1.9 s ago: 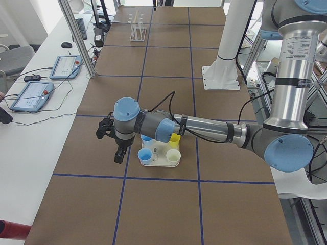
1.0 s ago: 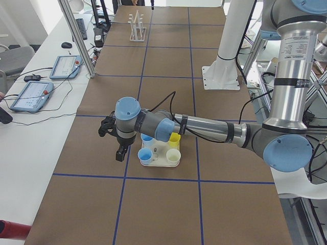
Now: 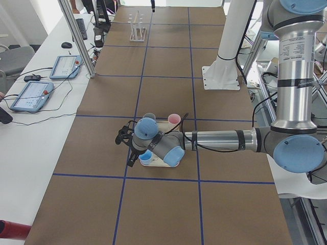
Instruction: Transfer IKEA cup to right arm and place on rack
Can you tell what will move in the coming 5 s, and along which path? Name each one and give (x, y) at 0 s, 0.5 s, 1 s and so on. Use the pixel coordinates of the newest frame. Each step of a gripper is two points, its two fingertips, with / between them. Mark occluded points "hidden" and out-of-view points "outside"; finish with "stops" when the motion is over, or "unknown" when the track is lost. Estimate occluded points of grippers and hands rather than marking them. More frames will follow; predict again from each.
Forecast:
robot's left gripper: (132, 163)/(140, 148) (151, 173)/(158, 157) (165, 168)/(169, 152) (171, 169)/(175, 154) (172, 170)/(175, 157) (174, 167)/(175, 162) (178, 161)/(179, 161) (172, 157)/(172, 156) (155, 132)/(155, 132) (146, 101)/(147, 100) (148, 71)/(148, 71)
robot's right gripper: (154, 13)/(153, 9) (155, 16)/(154, 12) (156, 17)/(154, 13) (157, 18)/(155, 14) (157, 18)/(155, 14) (157, 18)/(155, 15) (156, 18)/(154, 15) (156, 18)/(154, 14) (152, 22)/(151, 19) (146, 30)/(146, 28) (144, 36)/(147, 37)

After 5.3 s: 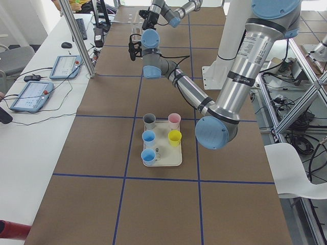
cream cup: hidden hidden hidden (146, 30) (146, 30) (146, 30) (147, 30) (145, 27) (142, 24) (139, 21) (137, 18)
robot's left gripper: (148, 59)/(148, 58) (148, 45)/(148, 44) (149, 37)/(148, 36) (151, 35)/(150, 34) (152, 34)/(151, 33) (152, 34)/(151, 33) (151, 39)/(147, 27) (148, 46)/(144, 35) stops
robot's right gripper: (143, 37)/(149, 41) (140, 29)/(148, 38) (139, 24)/(148, 35) (140, 24)/(149, 35) (141, 25)/(150, 36) (142, 27)/(149, 35) (143, 28)/(148, 35) (140, 26)/(143, 31) (137, 15)/(139, 15) (138, 11)/(140, 9) (139, 14)/(141, 12)

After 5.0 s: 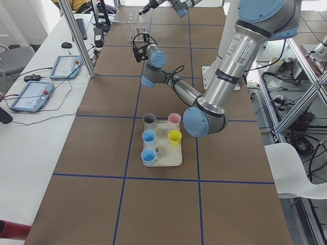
cream cup: (137, 18) (137, 19) (138, 20) (139, 22) (140, 23) (141, 24) stops
robot's left gripper: (148, 48)/(145, 36) (148, 48)/(145, 36) (148, 49)/(144, 37) (148, 49)/(145, 37) (148, 49)/(145, 37) (148, 49)/(145, 37) (147, 49)/(144, 37) (148, 76)/(147, 63) (149, 123)/(151, 110) (142, 159)/(145, 146) (144, 166)/(147, 153)
robot's right gripper: (139, 14)/(141, 12) (140, 16)/(141, 13) (140, 17)/(141, 14) (139, 18)/(141, 14) (140, 20)/(141, 16) (140, 22)/(141, 18) (140, 22)/(141, 18) (143, 19)/(144, 16) (147, 18)/(147, 15) stops

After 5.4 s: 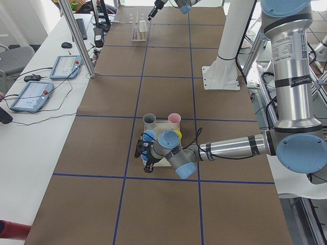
light blue cup: (148, 157) (146, 152) (145, 147) (143, 142) (141, 119) (139, 93) hidden hidden hidden (156, 30) (156, 29)
robot's left gripper: (145, 169)/(148, 158) (145, 165)/(146, 159) (145, 160)/(145, 160) (140, 146)/(140, 146) (135, 125)/(135, 125) (137, 99)/(137, 99) (147, 77)/(147, 77) (152, 61)/(152, 61) (154, 43)/(154, 42) (158, 39)/(158, 39) (159, 36)/(159, 36)
robot's right gripper: (149, 20)/(149, 17) (149, 20)/(149, 17) (149, 21)/(149, 17) (148, 21)/(148, 18) (148, 22)/(149, 19) (148, 25)/(149, 24) (147, 28)/(149, 30) (148, 29)/(150, 33) (147, 24)/(151, 32) (151, 17)/(156, 28) (154, 15)/(159, 26)

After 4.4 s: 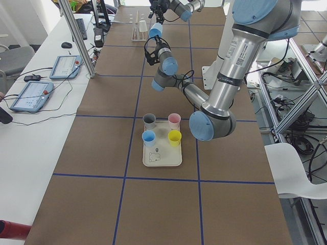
light blue cup: (156, 31) (156, 29) (157, 27) (157, 25) (157, 24) (157, 23) (157, 22) (157, 22) (156, 22) (154, 21) (152, 19)
robot's left gripper: (158, 39)/(157, 39) (159, 37)/(158, 36) (159, 35)/(159, 35) (159, 33)/(159, 32) (159, 31)/(159, 30) (159, 30)/(159, 30) (159, 30)/(159, 29) (159, 30)/(159, 30) (159, 31)/(158, 28) (160, 34)/(156, 27) (157, 36)/(154, 29)
robot's right gripper: (150, 18)/(155, 28) (153, 15)/(158, 26) (154, 15)/(159, 27) (155, 15)/(160, 27) (155, 16)/(160, 26) (155, 16)/(160, 26) (156, 16)/(160, 26) (156, 16)/(160, 25) (156, 17)/(160, 25) (155, 16)/(158, 25) (147, 12)/(150, 19)

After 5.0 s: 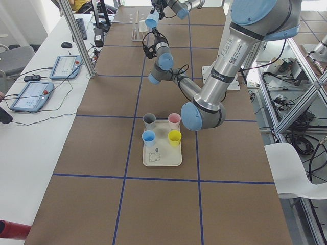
light blue cup: (152, 19) (137, 11) (136, 8) (140, 8) (144, 9) (143, 12) (143, 14) (143, 14) (143, 16) stops
robot's left gripper: (157, 36)/(154, 29) (151, 37)/(151, 37) (148, 40)/(148, 40) (148, 41)/(148, 41) (150, 45)/(146, 37) (151, 48)/(145, 37) stops
robot's right gripper: (147, 12)/(151, 20) (136, 9)/(138, 12) (137, 8)/(137, 6) (143, 9)/(143, 5) (144, 10)/(144, 7) (145, 12)/(144, 9) (144, 14)/(143, 10) (144, 15)/(144, 12) (143, 17)/(143, 13) (143, 19)/(143, 15) (142, 20)/(142, 16)

